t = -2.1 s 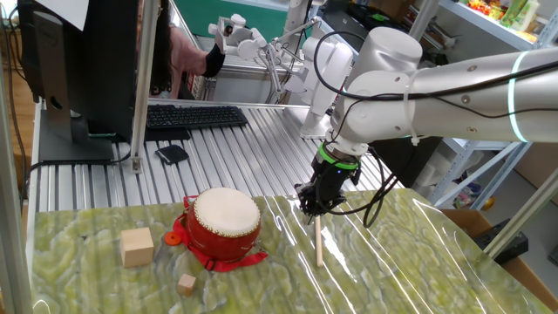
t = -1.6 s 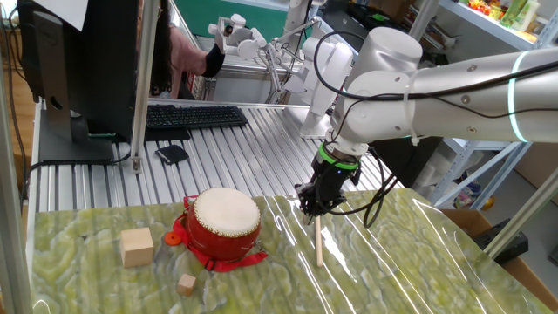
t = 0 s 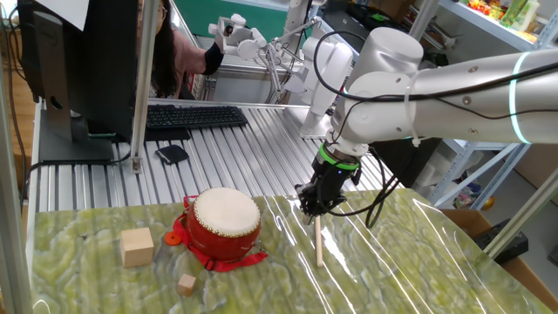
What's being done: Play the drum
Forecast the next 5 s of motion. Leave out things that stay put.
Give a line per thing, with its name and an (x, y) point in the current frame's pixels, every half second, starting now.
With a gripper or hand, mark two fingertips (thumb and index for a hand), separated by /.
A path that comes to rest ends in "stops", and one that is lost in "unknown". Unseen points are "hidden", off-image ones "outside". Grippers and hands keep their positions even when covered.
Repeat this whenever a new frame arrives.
operator's hand: (224, 31)/(217, 25) (224, 31)/(217, 25) (224, 31)/(217, 25) (226, 31)/(218, 26) (228, 33)/(221, 29) (231, 33)/(223, 29) (233, 34)/(226, 30) stops
gripper: (305, 224)/(305, 224) (305, 224)/(305, 224) (305, 224)/(305, 224) (306, 224)/(306, 224) (312, 225)/(312, 225) (315, 225)/(315, 225) (321, 226)/(321, 226) (322, 221)/(322, 221) stops

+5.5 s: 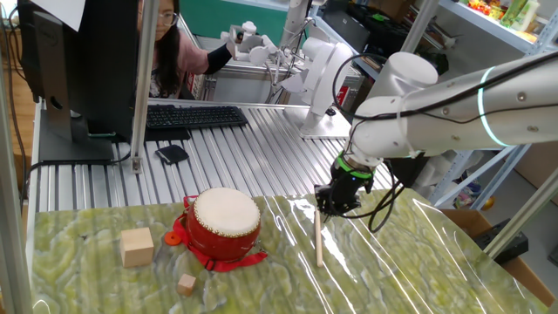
operator's hand: (236, 37)/(229, 32) (236, 39)/(229, 33) (236, 39)/(229, 34) (236, 39)/(229, 35) (237, 41)/(230, 37) (237, 44)/(230, 38) (237, 45)/(230, 40) (236, 47)/(229, 41) stops
gripper: (323, 222)/(323, 222) (322, 225)/(322, 225) (322, 225)/(322, 225) (322, 226)/(322, 226) (322, 227)/(322, 227) (320, 229)/(320, 229) (320, 231)/(320, 231) (318, 235)/(318, 235) (318, 236)/(318, 236) (317, 238)/(317, 238) (316, 241)/(316, 241)

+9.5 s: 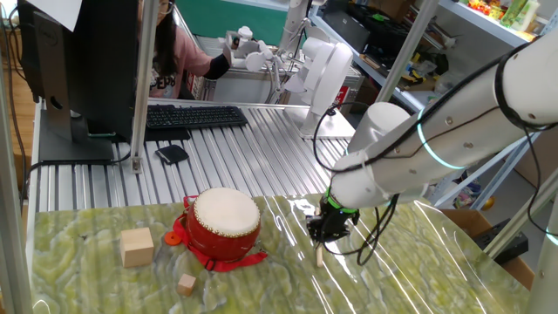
operator's hand: (233, 43)/(226, 38) (227, 39)/(220, 34) (222, 37)/(214, 31) (222, 37)/(214, 31) (222, 37)/(214, 31) (223, 38)/(214, 32) stops
gripper: (316, 247)/(316, 247) (315, 247)/(315, 247) (316, 247)/(316, 247) (313, 247)/(318, 248) (312, 246)/(319, 248) (311, 247)/(324, 250) (312, 248)/(325, 251) (313, 250)/(326, 253) (316, 252)/(323, 254) stops

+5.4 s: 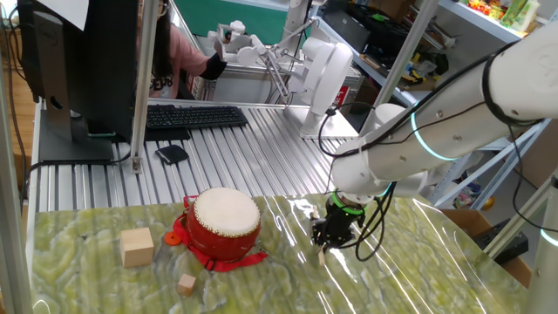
wooden drumstick: (318, 235) (319, 234) (318, 233) (319, 231) (319, 229) (320, 226) (322, 222) (323, 217) stops
operator's hand: (225, 39)/(216, 35) (223, 37)/(215, 32) (221, 35)/(214, 31) (220, 31)/(212, 26) (219, 27)/(211, 22) (218, 23)/(210, 18) (219, 21)/(211, 16) (219, 19)/(212, 14) stops
gripper: (319, 252)/(323, 253) (319, 252)/(323, 252) (317, 252)/(321, 253) (318, 252)/(323, 253) (317, 249)/(321, 250) (317, 251)/(322, 252) (320, 251)/(325, 252) (322, 242)/(326, 243) (323, 240)/(328, 240) (323, 237)/(328, 238) (322, 234)/(326, 235)

